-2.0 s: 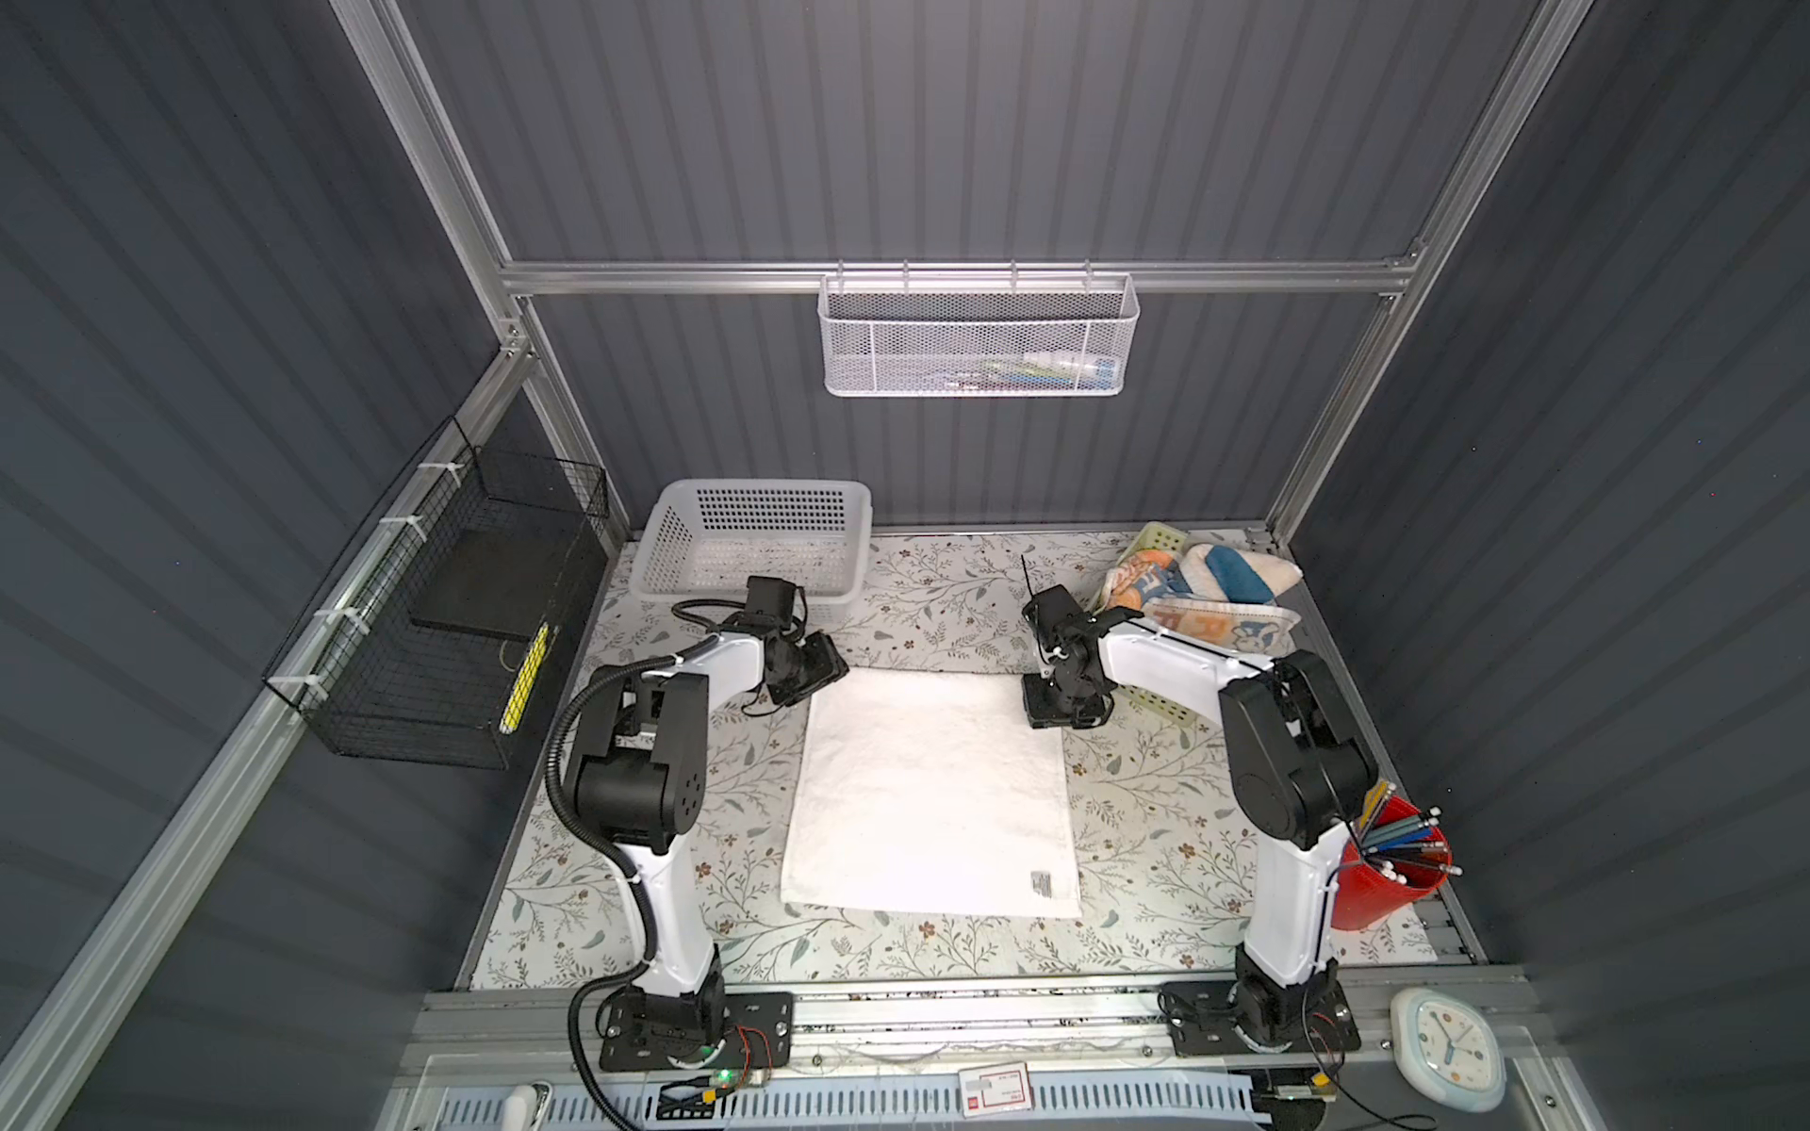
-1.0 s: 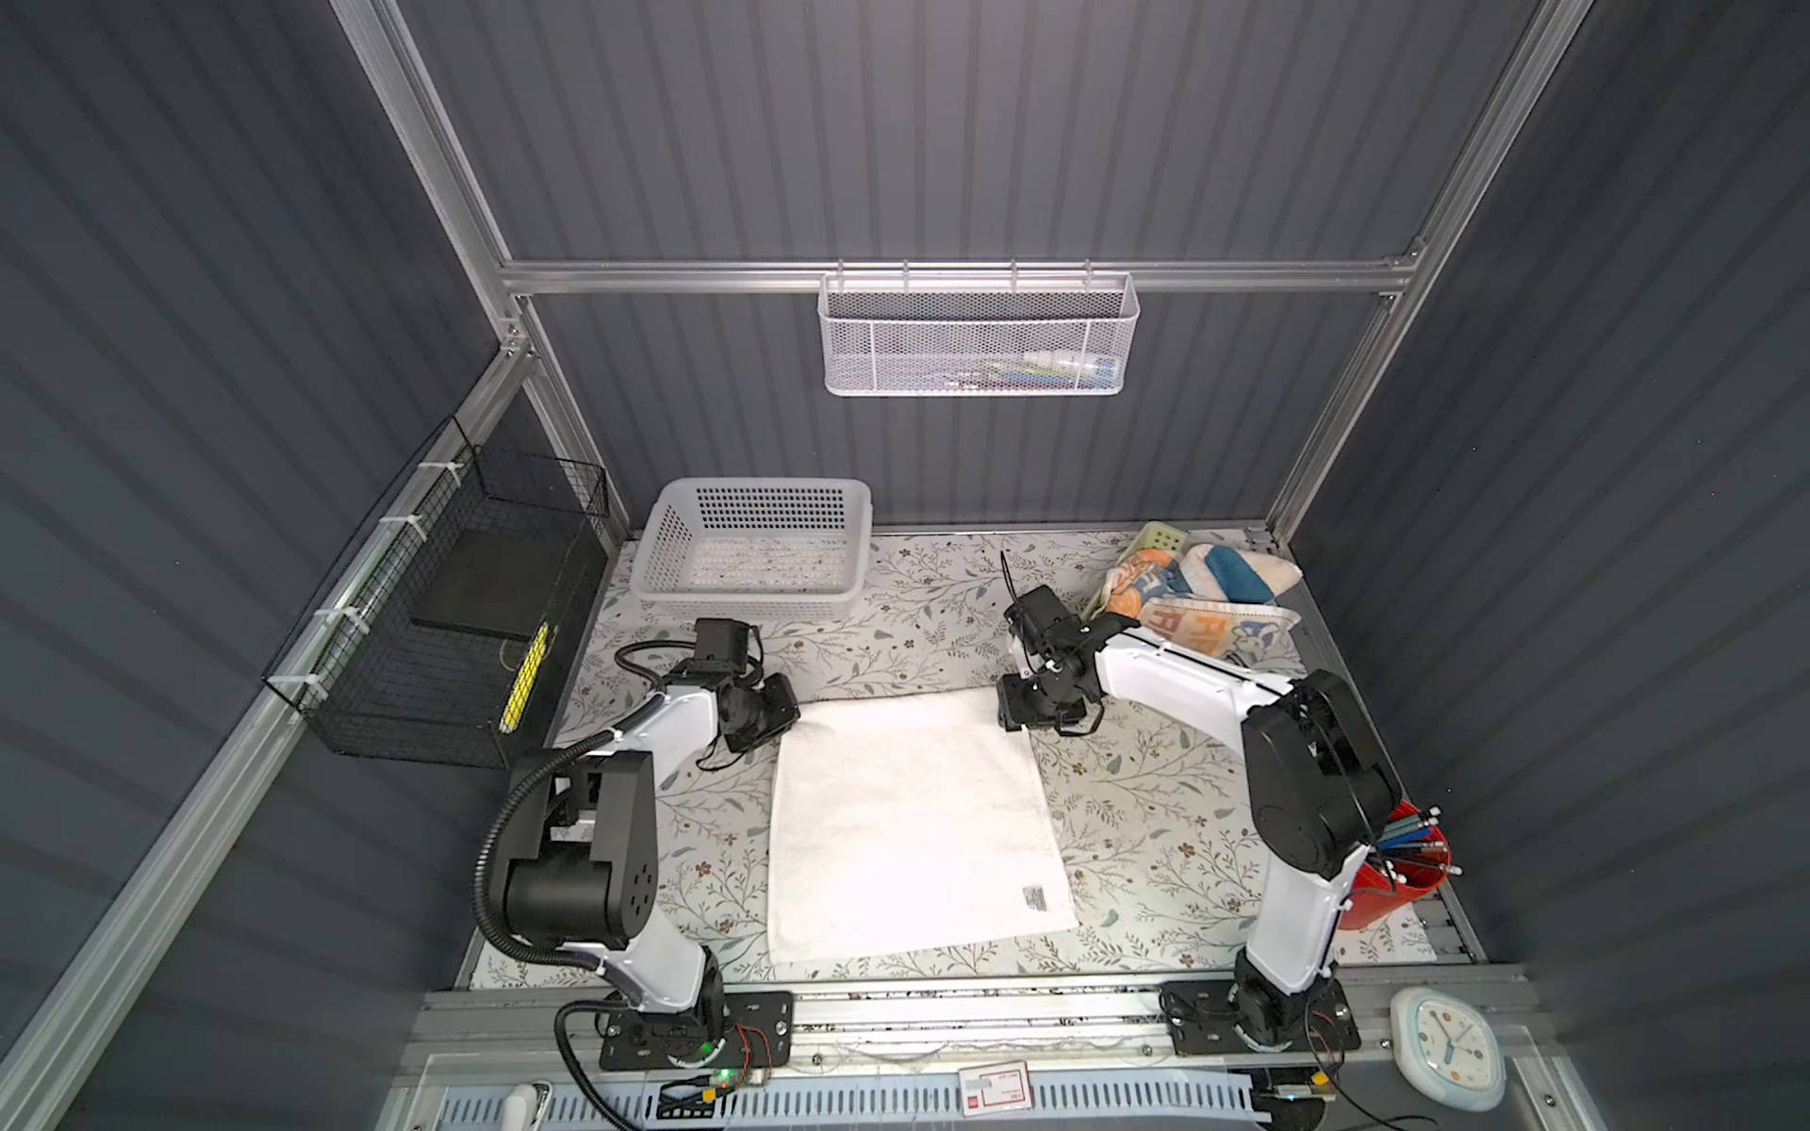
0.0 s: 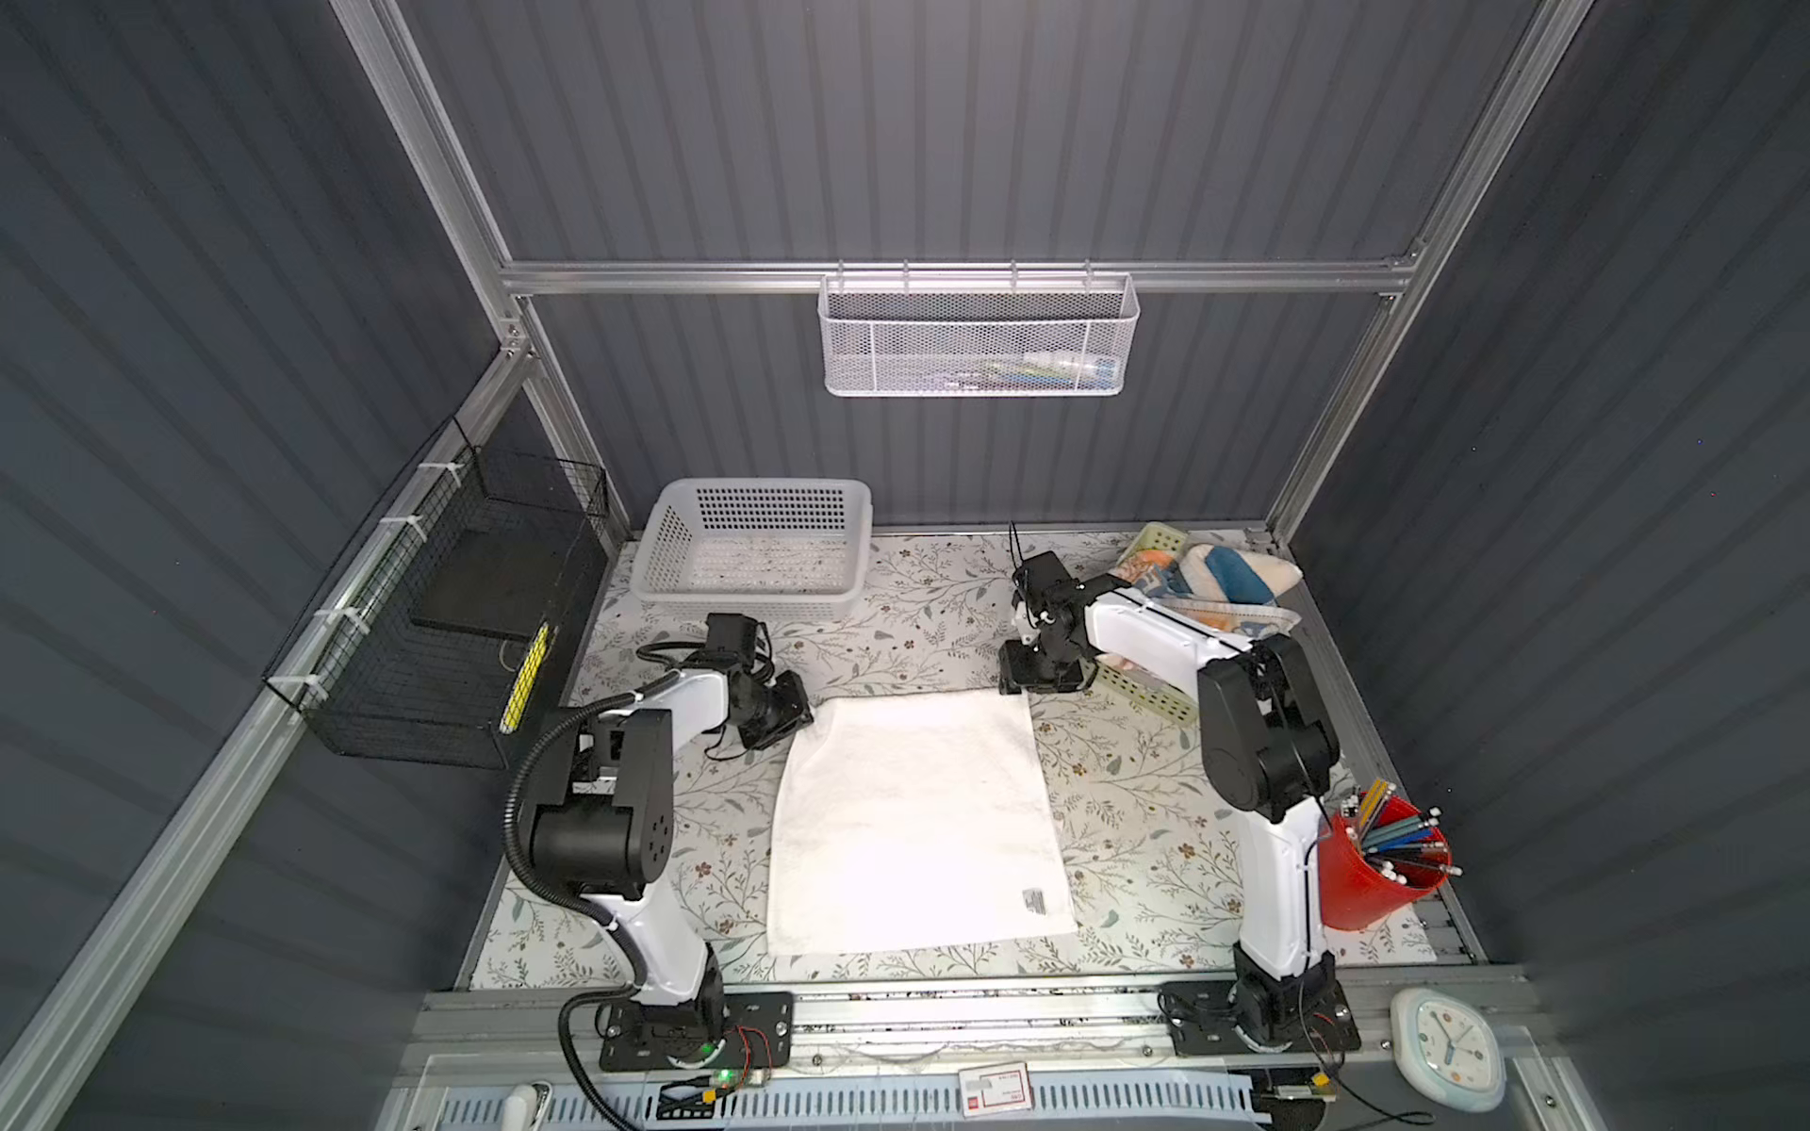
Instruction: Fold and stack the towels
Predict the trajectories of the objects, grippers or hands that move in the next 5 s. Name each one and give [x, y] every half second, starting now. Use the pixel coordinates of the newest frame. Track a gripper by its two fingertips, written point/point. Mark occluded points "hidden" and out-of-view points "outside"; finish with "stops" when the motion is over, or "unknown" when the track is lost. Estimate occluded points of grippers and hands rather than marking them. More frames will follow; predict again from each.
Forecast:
white towel: [916, 823] [916, 803] [918, 756] [922, 767] [922, 783] [921, 783] [920, 783] [918, 790] stops
robot's left gripper: [812, 720]/[813, 719] [817, 698]/[818, 698] [827, 640]/[828, 640] [818, 708]/[824, 706] [763, 771]/[801, 752] [792, 787]/[815, 771] [798, 751]/[798, 751] [769, 784]/[769, 784] [738, 836]/[776, 811] [756, 605]/[785, 592] [777, 604]/[802, 593]
robot's right gripper: [999, 692]/[1032, 691] [1007, 690]/[1010, 690] [1010, 624]/[1012, 624] [1035, 697]/[1044, 695] [1034, 771]/[1069, 770] [1031, 765]/[1068, 766] [1040, 756]/[1041, 756] [1059, 801]/[1060, 801] [1044, 809]/[1078, 815] [999, 786]/[1033, 785] [986, 814]/[1020, 812]

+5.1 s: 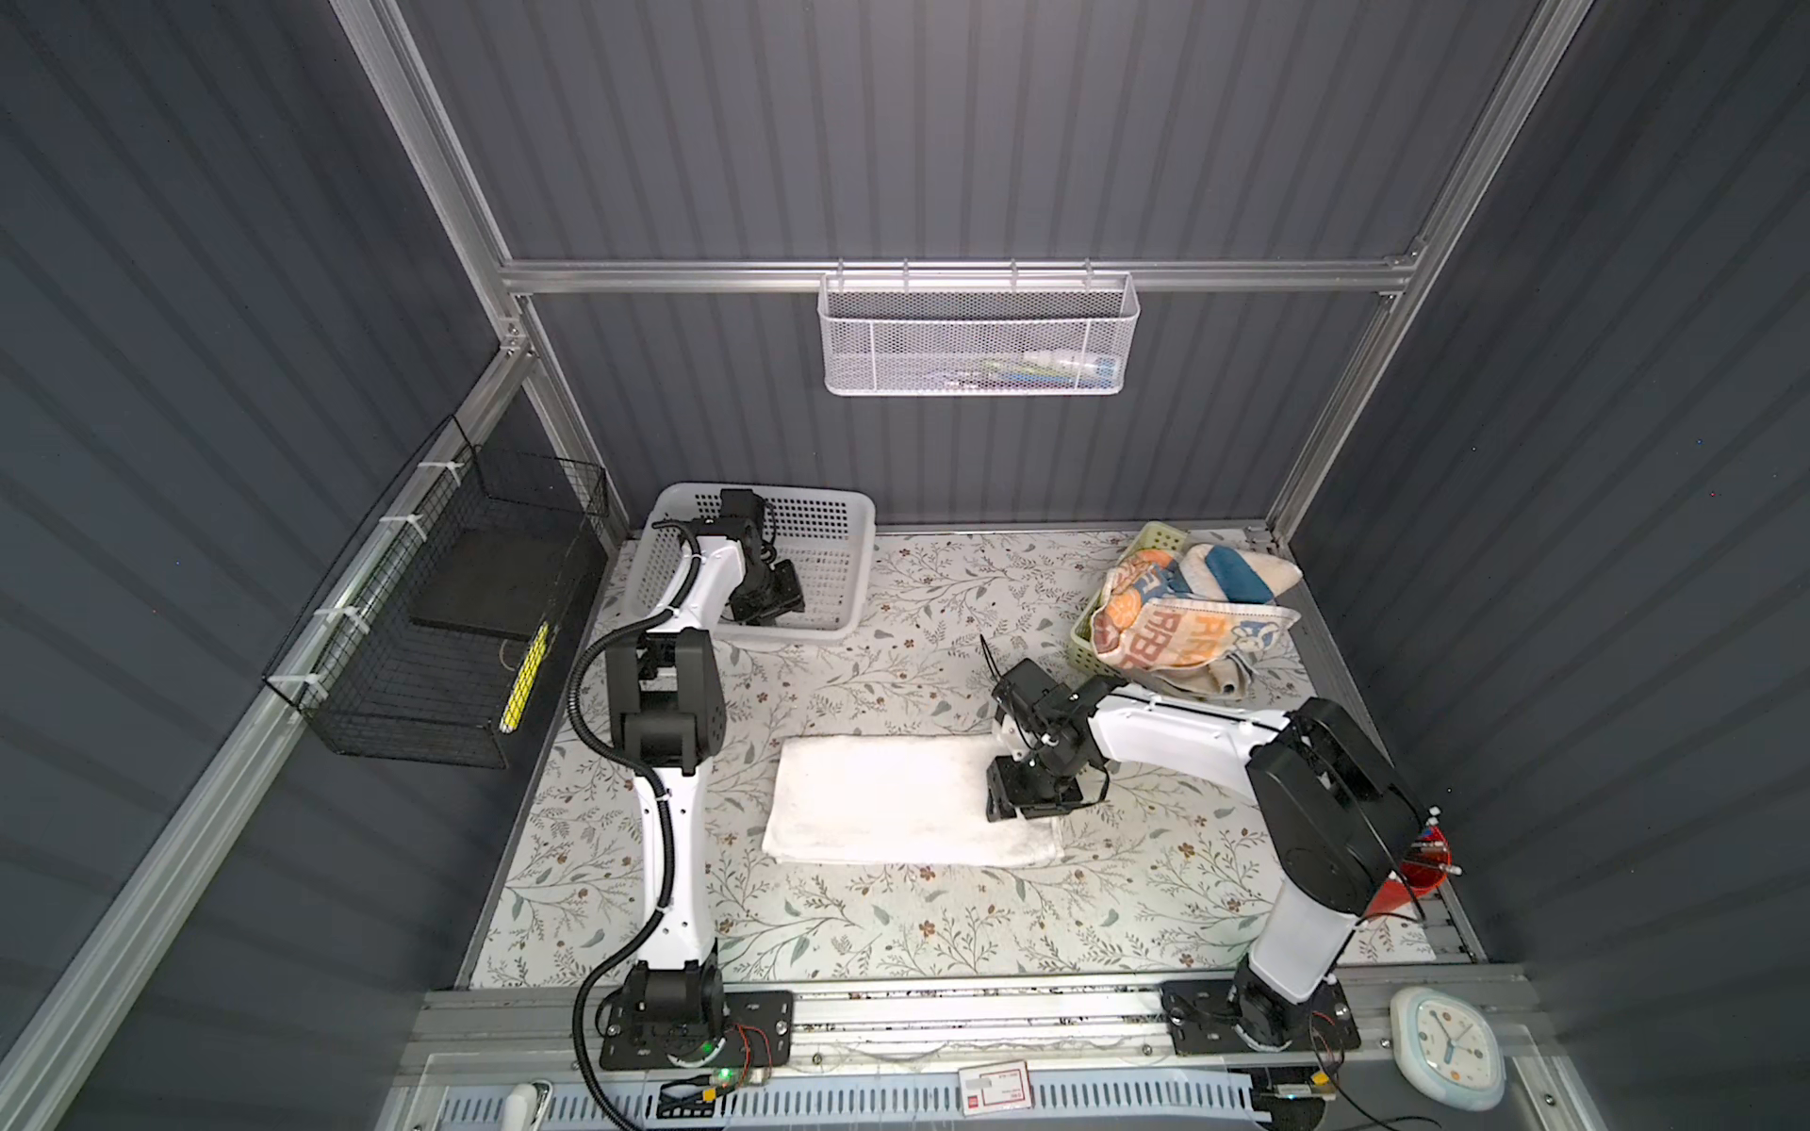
white towel: [914, 800] [920, 802] [925, 803] [925, 803] [918, 758] [897, 683] [906, 654] [951, 641] [907, 565] [873, 587] [852, 621]
white plastic basket: [752, 563] [754, 581] [755, 594] [755, 594] [755, 594] [754, 596] [775, 609] [820, 627] stops
robot's left gripper: [776, 619]/[801, 608] [774, 625]/[807, 611] [747, 764]/[793, 747] [791, 814]/[828, 792] [822, 757]/[824, 756] [820, 567]/[821, 567] [866, 658]/[868, 657] [906, 560]/[908, 559] [896, 506]/[898, 505] [788, 565]/[789, 564] [758, 619]/[759, 619]
robot's right gripper: [990, 819]/[1024, 817] [1003, 821]/[1037, 818] [1004, 821]/[1038, 819] [1009, 811]/[1043, 809] [1019, 783]/[1055, 780] [1029, 778]/[1065, 775] [1048, 784]/[1084, 782] [1051, 774]/[1087, 773] [1032, 745]/[1067, 745] [989, 700]/[1021, 704] [951, 701]/[982, 707]

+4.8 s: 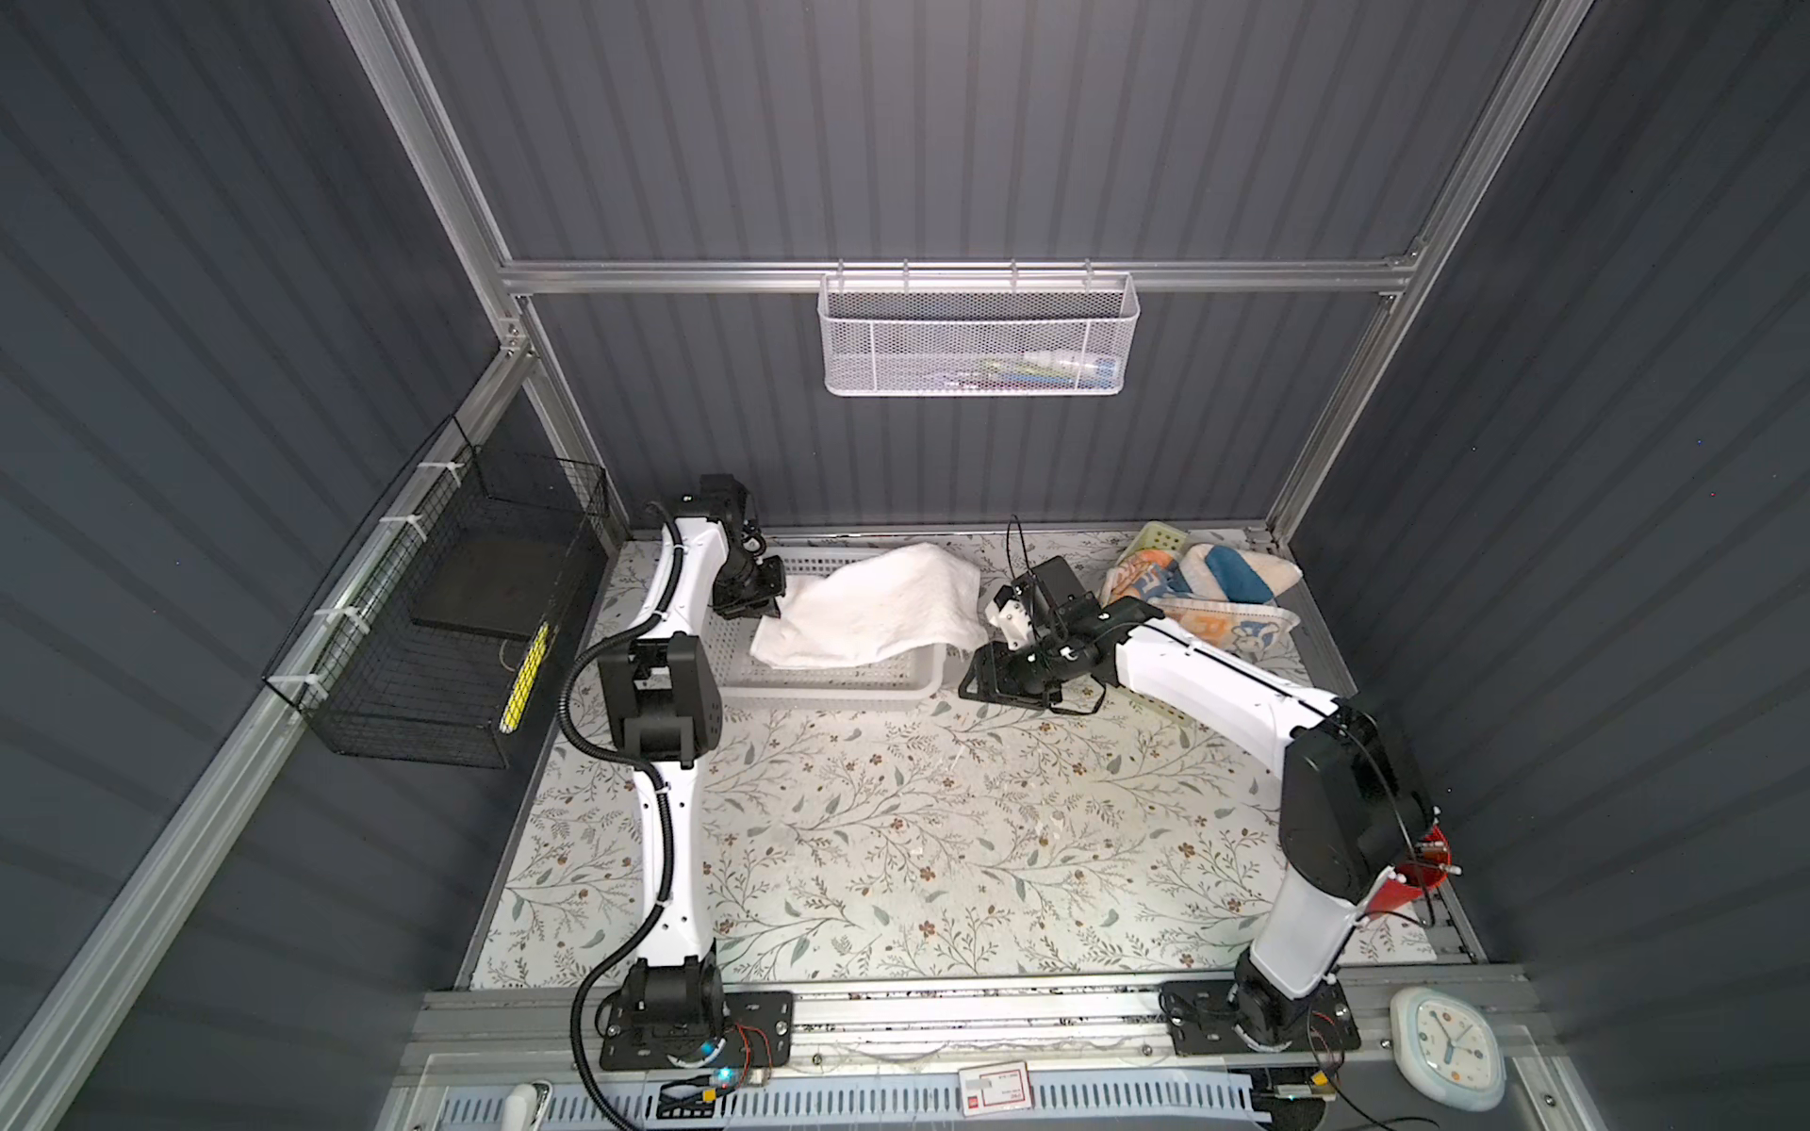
white towel: [868, 611] [834, 633] [823, 635] [815, 634] [819, 639] [825, 642] [826, 639] [827, 638] [812, 631] [769, 616] [752, 611]
white plastic basket: [820, 625] [820, 625] [817, 625] [809, 625] [811, 626] [822, 630] [826, 631] [824, 630] [809, 624] [766, 606] [750, 599]
robot's left gripper: [774, 615]/[775, 615] [749, 618]/[750, 618] [716, 606]/[737, 605] [732, 578]/[751, 575] [840, 641]/[849, 638] [871, 647]/[878, 645] [925, 630]/[936, 627] [964, 651]/[977, 652] [990, 731]/[1002, 735] [921, 667]/[937, 672] [941, 666]/[957, 671]
robot's right gripper: [959, 695]/[990, 699] [947, 695]/[978, 700] [949, 683]/[982, 687] [1022, 641]/[1060, 646] [1089, 635]/[1130, 642] [1140, 629]/[1183, 640] [1192, 631]/[1242, 648] [1227, 632]/[1280, 654] [1246, 610]/[1276, 623] [1276, 561]/[1301, 571] [1241, 612]/[1277, 629]

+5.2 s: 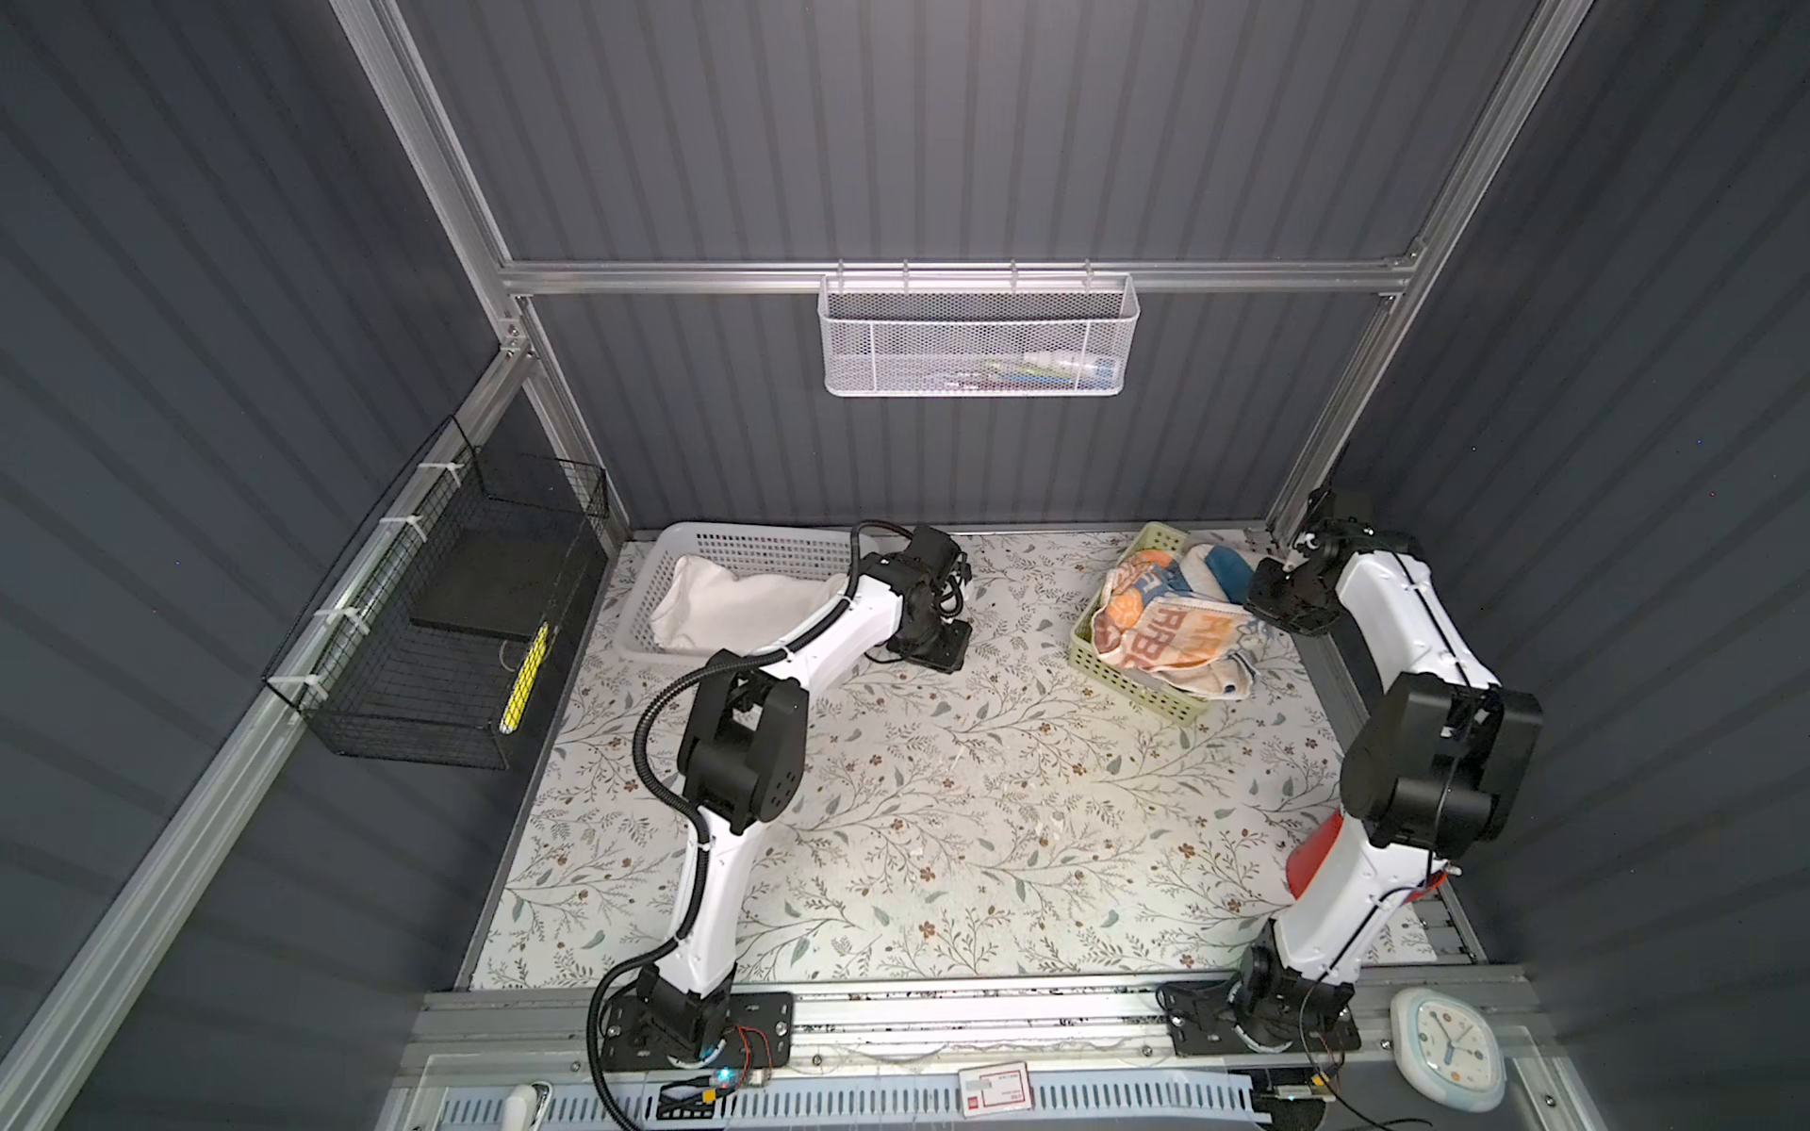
rabbit print towel: [1168, 616] [1178, 590] [1113, 636] [1017, 785] [1010, 794] [1004, 802] [1001, 806] [996, 797] [994, 714] [1012, 634] [1055, 628]
robot's left gripper: [943, 660]/[960, 665] [944, 627]/[962, 632] [927, 583]/[947, 588] [905, 637]/[936, 643] [891, 754]/[921, 754] [869, 736]/[905, 739] [874, 731]/[901, 734] [899, 720]/[900, 721] [916, 616]/[917, 617] [924, 528]/[925, 528] [942, 483]/[943, 484]
robot's right gripper: [1255, 613]/[1260, 616] [1267, 479]/[1269, 479] [1187, 434]/[1189, 433] [1025, 615]/[1065, 613] [1051, 718]/[1094, 721] [1006, 661]/[1049, 656] [991, 682]/[1035, 673] [999, 679]/[1009, 676] [1040, 594]/[1041, 594] [1147, 528]/[1148, 528] [1165, 494]/[1166, 494]

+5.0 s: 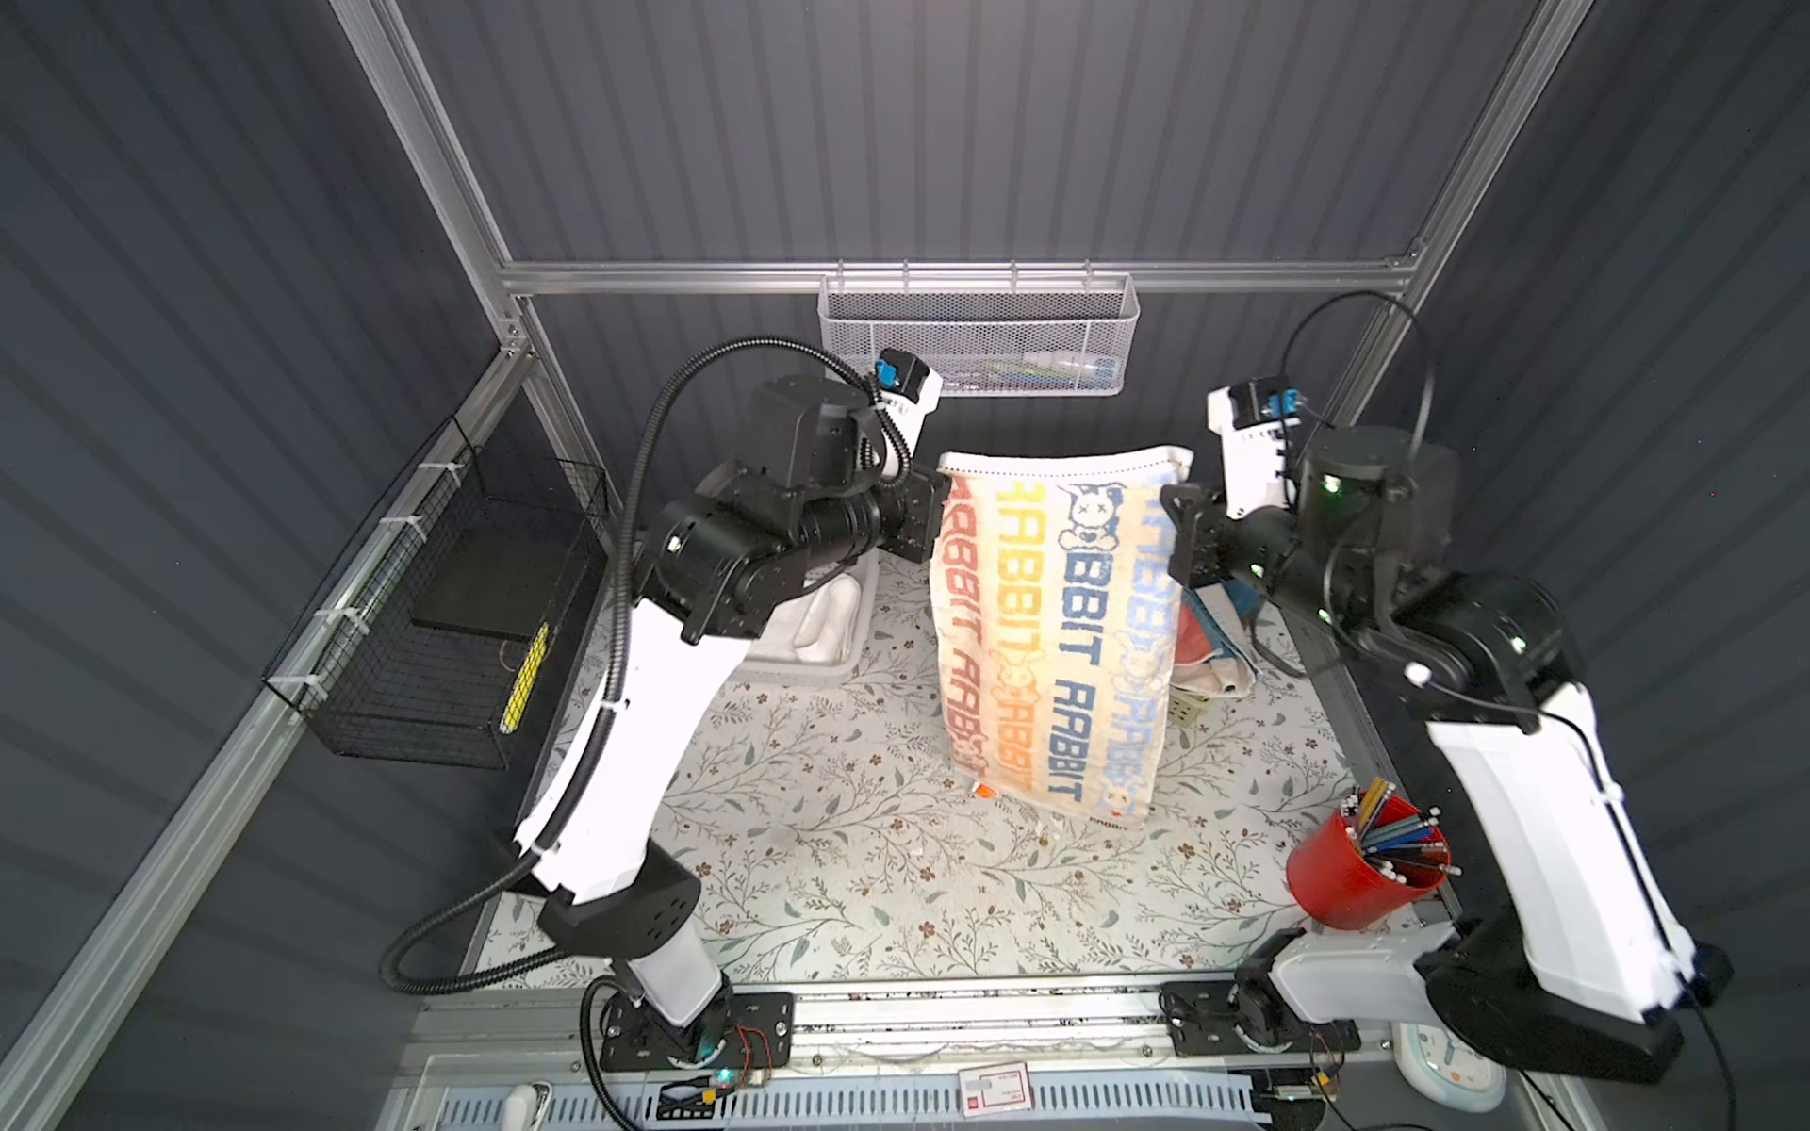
rabbit print towel: [1055, 628] [976, 664] [977, 639] [978, 613] [987, 672] [983, 689] [978, 735] [982, 740] [986, 745] [1007, 770] [1009, 772]
robot's left gripper: [942, 483]/[943, 484] [901, 522]/[901, 522] [887, 507]/[887, 507] [860, 470]/[861, 470] [893, 505]/[893, 505] [901, 577]/[901, 577] [855, 709]/[881, 710] [909, 685]/[930, 687] [952, 697]/[957, 698] [967, 791]/[973, 795] [962, 769]/[971, 773]
robot's right gripper: [1165, 494]/[1166, 494] [1043, 538]/[1043, 538] [1055, 502]/[1056, 502] [1107, 495]/[1108, 495] [1072, 516]/[1072, 516] [1041, 577]/[1041, 577] [1053, 708]/[1080, 702] [1028, 704]/[1061, 704] [992, 682]/[993, 682] [989, 697]/[990, 697] [982, 705]/[996, 705]

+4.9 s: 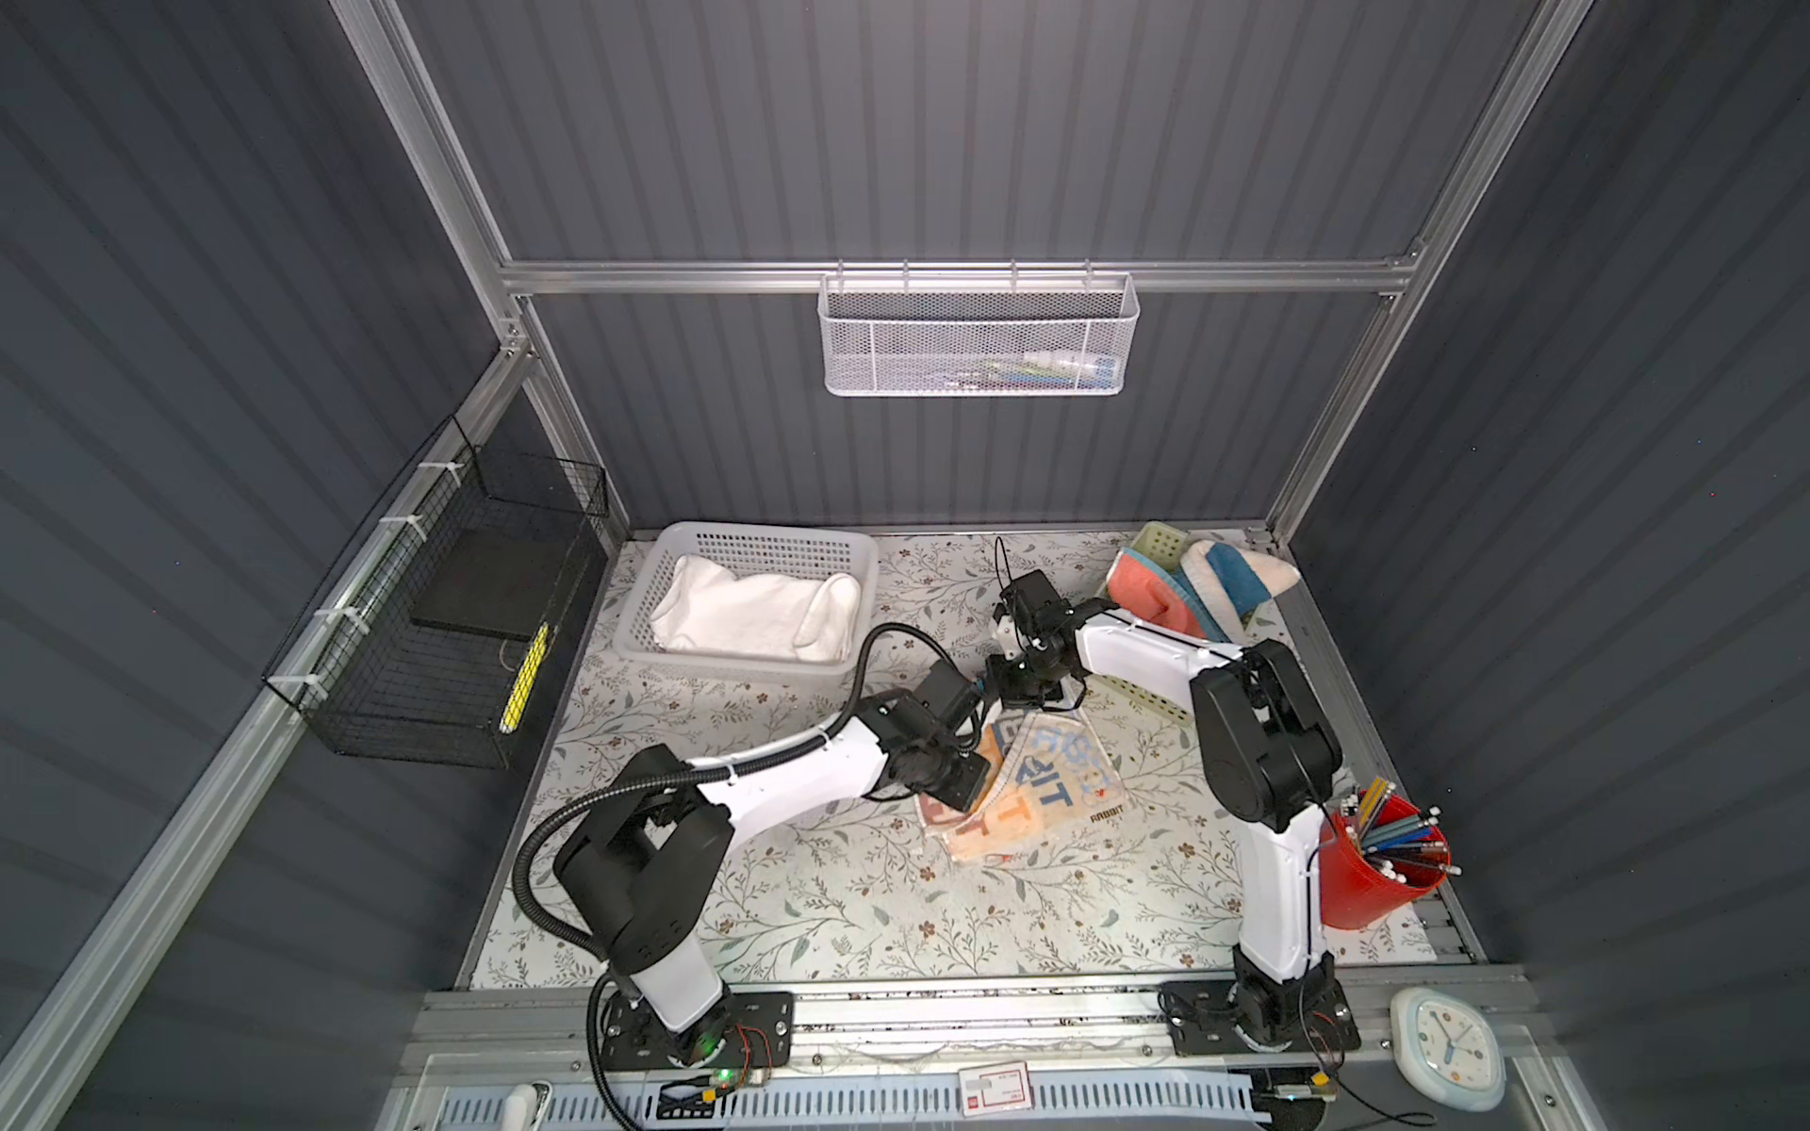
robot's left gripper: [968, 782]/[976, 787] [954, 762]/[964, 763] [941, 755]/[954, 756] [941, 748]/[955, 750] [934, 744]/[948, 745] [916, 735]/[939, 737] [871, 769]/[903, 768] [879, 810]/[907, 803] [903, 803]/[904, 802] [914, 771]/[915, 771] [898, 836]/[921, 831]
robot's right gripper: [986, 705]/[996, 704] [974, 762]/[985, 761] [1039, 831]/[1058, 829] [977, 745]/[986, 745] [1010, 802]/[1017, 802] [1041, 822]/[1068, 824] [1063, 791]/[1088, 795] [1062, 790]/[1077, 792] [1068, 779]/[1070, 779] [1093, 743]/[1094, 743] [1083, 818]/[1110, 818]

